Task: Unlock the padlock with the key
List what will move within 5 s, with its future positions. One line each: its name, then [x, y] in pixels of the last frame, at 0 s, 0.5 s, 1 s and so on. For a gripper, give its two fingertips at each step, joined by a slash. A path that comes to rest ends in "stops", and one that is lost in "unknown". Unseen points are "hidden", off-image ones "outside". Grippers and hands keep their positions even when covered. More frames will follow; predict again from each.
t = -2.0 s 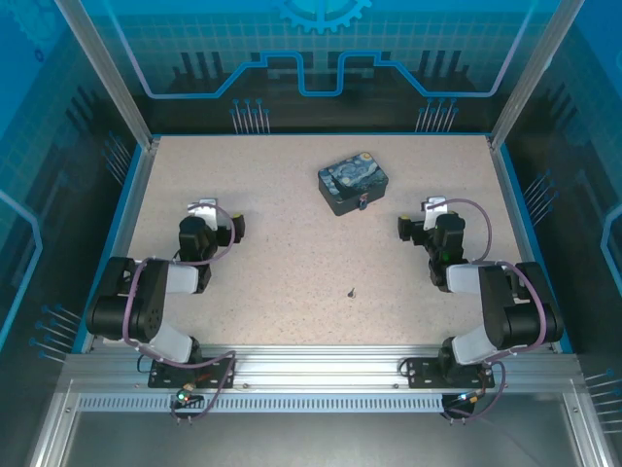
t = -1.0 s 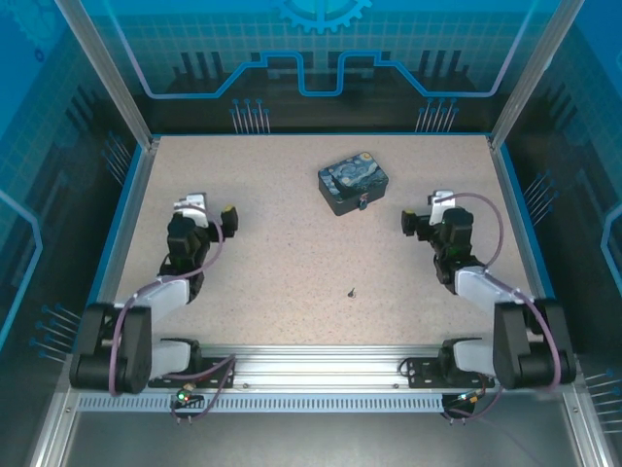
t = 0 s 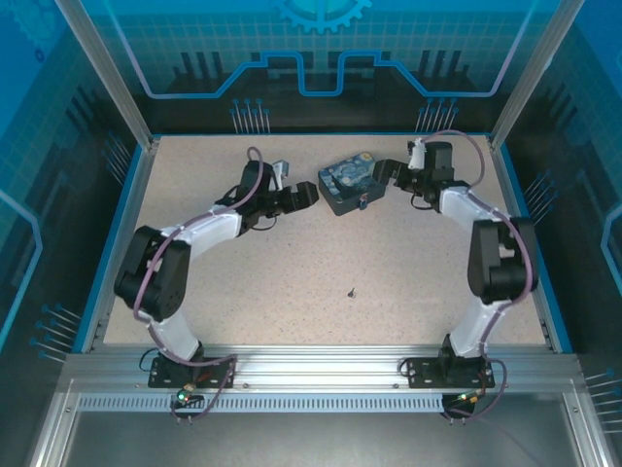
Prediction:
blue Starry Night tin box: [353, 183] [353, 184] [346, 189] [326, 210] [310, 235] stops
small blue padlock: [363, 204] [363, 204] [350, 211] [321, 235] [303, 261] [299, 265] stops
robot's left gripper: [292, 202]/[316, 195] [319, 197]/[341, 188] [319, 192]/[341, 183] [296, 210]/[320, 203] [280, 233]/[306, 225] [270, 216]/[296, 208] [244, 199]/[271, 192] [242, 202]/[269, 195] [241, 204]/[268, 197] [241, 204]/[268, 200] [279, 207]/[294, 206]
robot's right gripper: [375, 170]/[400, 177] [364, 167]/[385, 175] [355, 180]/[375, 186] [331, 218]/[353, 219] [314, 252]/[338, 249] [324, 253]/[350, 249] [345, 288]/[363, 288] [349, 293]/[360, 294] [355, 293]/[356, 293] [351, 276]/[351, 276] [334, 230]/[334, 230]

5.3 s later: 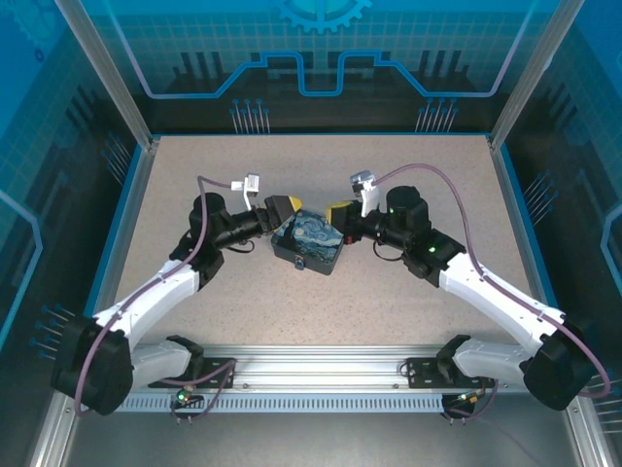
small metal key: [326, 214] [316, 214] [302, 214] [304, 209] [310, 203] [315, 194] [320, 198] [318, 202] [316, 205] [316, 215] [316, 227]
robot's left gripper: [292, 212]/[301, 204] [300, 230]/[296, 205] [306, 226]/[300, 209] [307, 217]/[305, 212] [305, 213]/[304, 212] [314, 192]/[314, 192] [319, 194]/[319, 194] [320, 195]/[320, 195] [318, 193]/[319, 193] [314, 189]/[318, 191] [275, 204]/[291, 210]
robot's right gripper: [328, 209]/[328, 209] [319, 211]/[319, 211] [302, 210]/[302, 210] [299, 213]/[299, 213] [305, 218]/[308, 217] [327, 222]/[337, 217] [323, 215]/[327, 209] [309, 215]/[311, 210] [307, 214]/[308, 212] [311, 214]/[311, 214] [320, 227]/[320, 227]

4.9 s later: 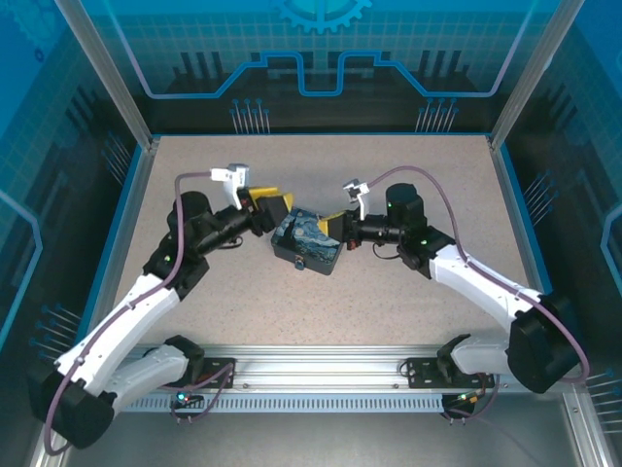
blue Starry Night tin box: [309, 239] [309, 239] [309, 239] [309, 239] [309, 239] [311, 238] [313, 236] [316, 233] [330, 224] stops
small metal key: [317, 223] [313, 242] [309, 233] [308, 232] [308, 232] [309, 232] [309, 232] [327, 224] [346, 253] [350, 259] [348, 264]
robot's left gripper: [278, 191]/[292, 196] [274, 259]/[292, 264] [278, 265]/[298, 273] [282, 267]/[302, 278] [283, 261]/[305, 273] [291, 258]/[304, 266] [298, 258]/[304, 261] [301, 251]/[305, 253] [310, 246]/[314, 247] [314, 249]/[318, 249] [315, 250]/[318, 250]
robot's right gripper: [321, 224]/[321, 224] [316, 243]/[316, 243] [310, 236]/[310, 236] [310, 234]/[310, 234] [310, 234]/[310, 234] [310, 235]/[310, 235] [311, 234]/[311, 234] [329, 225]/[329, 225] [349, 254]/[349, 254] [353, 259]/[353, 259] [363, 245]/[363, 245]

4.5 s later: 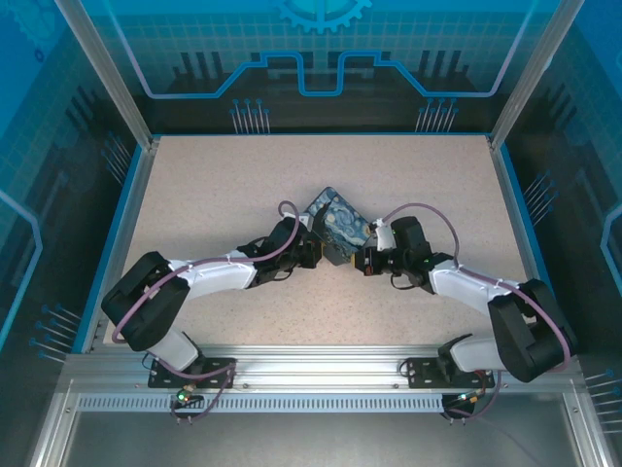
small metal key: [350, 259] [348, 264] [346, 270] [345, 269] [344, 263] [343, 256] [342, 242] [340, 223] [332, 210] [321, 207] [331, 201]
robot's left gripper: [314, 249]/[318, 249] [315, 250]/[318, 250] [320, 249]/[323, 247] [326, 248]/[328, 246] [327, 248]/[329, 246] [328, 245]/[328, 245] [312, 243]/[321, 237] [303, 237]/[322, 237] [306, 234]/[328, 240] [307, 234]/[328, 243] [307, 243]/[327, 252]
robot's right gripper: [353, 259]/[353, 259] [363, 245]/[363, 245] [353, 268]/[353, 268] [341, 266]/[341, 266] [340, 262]/[340, 262] [342, 258]/[342, 258] [349, 250]/[349, 250] [344, 212]/[344, 212] [336, 211]/[336, 211] [316, 213]/[316, 213] [334, 203]/[334, 203]

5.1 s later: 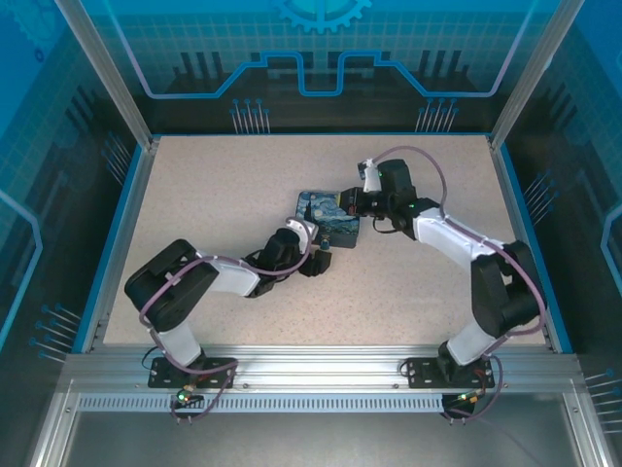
small metal key: [336, 198] [361, 207] [380, 214] [379, 220] [379, 224] [372, 235] [364, 244] [355, 250] [345, 256] [341, 256] [337, 250]
robot's left gripper: [307, 246]/[327, 254] [308, 244]/[330, 252] [311, 238]/[333, 245] [319, 233]/[332, 237] [325, 234]/[331, 236] [320, 234]/[325, 234] [319, 240]/[324, 239] [323, 239]/[328, 238] [325, 244]/[329, 242] stops
robot's right gripper: [339, 200]/[339, 200] [374, 208]/[374, 208] [381, 219]/[381, 220] [381, 227]/[381, 227] [382, 229]/[382, 229] [380, 237]/[380, 237] [365, 251]/[365, 251] [349, 256]/[349, 256] [347, 263]/[348, 263] [343, 260]/[343, 260] [340, 254]/[340, 254]

